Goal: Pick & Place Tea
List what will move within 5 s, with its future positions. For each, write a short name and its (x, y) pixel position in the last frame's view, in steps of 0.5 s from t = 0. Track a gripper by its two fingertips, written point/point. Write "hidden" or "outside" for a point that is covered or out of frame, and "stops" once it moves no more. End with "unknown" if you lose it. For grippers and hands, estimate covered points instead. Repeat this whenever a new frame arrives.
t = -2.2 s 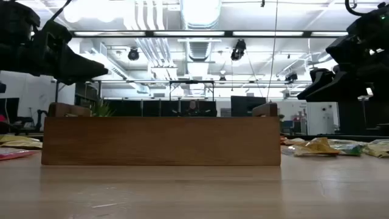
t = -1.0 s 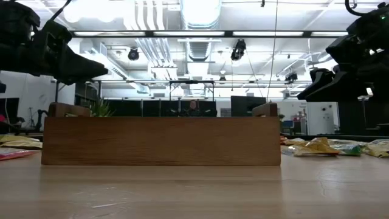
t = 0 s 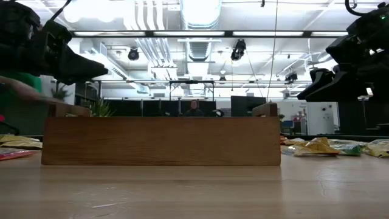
robot's right gripper: (305, 100)/(298, 99) (305, 100)/(298, 99) (305, 100)/(298, 99) (305, 100)/(298, 99) (305, 100)/(298, 99) (305, 100)/(298, 99) (305, 100)/(298, 99) (305, 100)/(298, 99) (305, 100)/(298, 99) (297, 79)/(291, 80) outside

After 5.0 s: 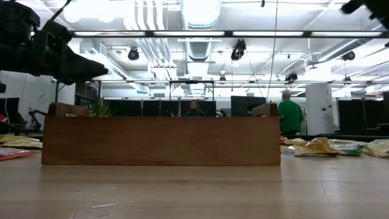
robot's right gripper: outside outside outside outside outside/(270, 7) (247, 16)/(245, 21) (230, 17)/(229, 22) (227, 20)/(227, 25) (229, 27)/(230, 31) (234, 34)/(235, 37) (255, 42)/(255, 45)

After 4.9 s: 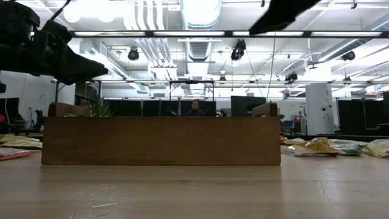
orange and white Tazo tea packet: (278, 140) (278, 140) (278, 140) (278, 140) (278, 140) (278, 140) (278, 140) (277, 139) (277, 135) (274, 114) (278, 96)
robot's right gripper: (250, 36)/(250, 39) (258, 56)/(256, 57) (249, 60)/(248, 60) (261, 80)/(262, 78) (277, 104)/(280, 102) (283, 113)/(284, 111) (278, 131)/(279, 128) (284, 145)/(285, 142) (284, 137)/(284, 137) (281, 118)/(281, 118) (287, 100)/(287, 100)

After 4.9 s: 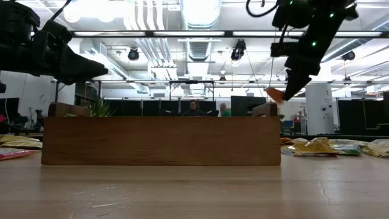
orange and white Tazo tea packet: (276, 96) (286, 99) (278, 90) (241, 71) (220, 70) (216, 72) (219, 76) (219, 78) (225, 113) (229, 125) (229, 125)
robot's right gripper: (284, 101)/(284, 101) (296, 105)/(296, 105) (288, 94)/(288, 94) (252, 74)/(252, 74) (227, 68)/(227, 68) (237, 76)/(237, 76) (236, 82)/(236, 82) (235, 82)/(235, 82) (233, 82)/(239, 81) (230, 82)/(241, 81) (208, 79)/(217, 78)

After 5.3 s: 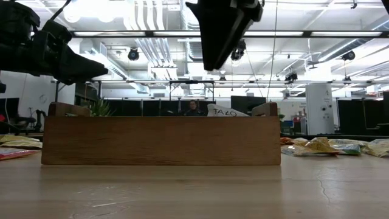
orange and white Tazo tea packet: (229, 125) (229, 125) (229, 125) (229, 125) (229, 125) (229, 125) (229, 125) (226, 123) (225, 122) (230, 117) (227, 116)
robot's right gripper: (209, 68)/(215, 67) (196, 39)/(201, 42) (211, 53)/(214, 56) (221, 35)/(224, 41) (229, 66)/(230, 72) (232, 94)/(231, 97) (231, 106)/(228, 110) (229, 114)/(228, 116) (223, 105)/(223, 105) (228, 99)/(228, 99) (225, 98)/(225, 98)

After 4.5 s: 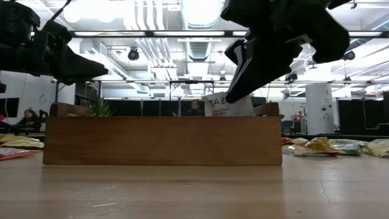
robot's right gripper: (228, 99)/(228, 99) (225, 98)/(225, 98) (229, 102)/(229, 102) (232, 102)/(226, 99) (250, 94)/(244, 91) (266, 94)/(264, 89) (278, 90)/(287, 91) (289, 106)/(300, 107) (298, 122)/(309, 122) (296, 132)/(307, 133) (291, 132)/(301, 134)

